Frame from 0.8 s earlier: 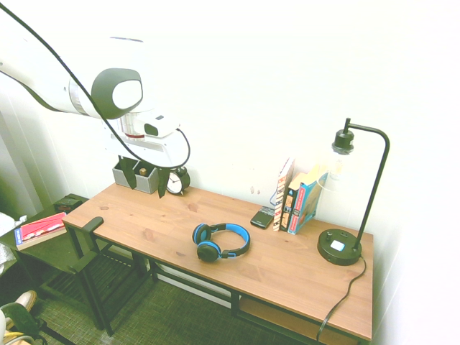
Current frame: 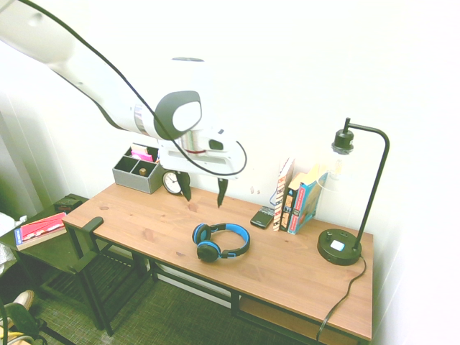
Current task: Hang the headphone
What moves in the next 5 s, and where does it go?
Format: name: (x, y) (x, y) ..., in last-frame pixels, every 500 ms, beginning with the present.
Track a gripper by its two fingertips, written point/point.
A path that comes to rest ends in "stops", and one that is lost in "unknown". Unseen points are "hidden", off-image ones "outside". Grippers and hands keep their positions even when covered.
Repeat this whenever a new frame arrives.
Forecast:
black and blue headphones: (220, 241) (220, 241) (220, 241) (220, 241) (218, 241) (217, 223) (197, 193) (110, 195) (56, 216) (32, 247) (43, 264)
gripper: (224, 206)/(196, 201) (252, 230)/(224, 226) (259, 238)/(233, 233) (257, 240)/(240, 236) (251, 240)/(244, 239) (247, 240)/(246, 240) (226, 193)/(226, 193) (146, 192)/(146, 192) (80, 213)/(80, 213) (68, 246)/(68, 246) (75, 265)/(75, 265)

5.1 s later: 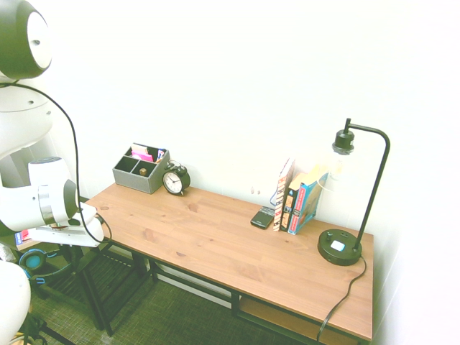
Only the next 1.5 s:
black and blue headphones: (45, 266) (55, 267) (75, 276) (82, 278)
gripper: (76, 264)/(76, 264) (88, 265)/(88, 265) (89, 267)/(88, 266) (86, 257)/(79, 256)

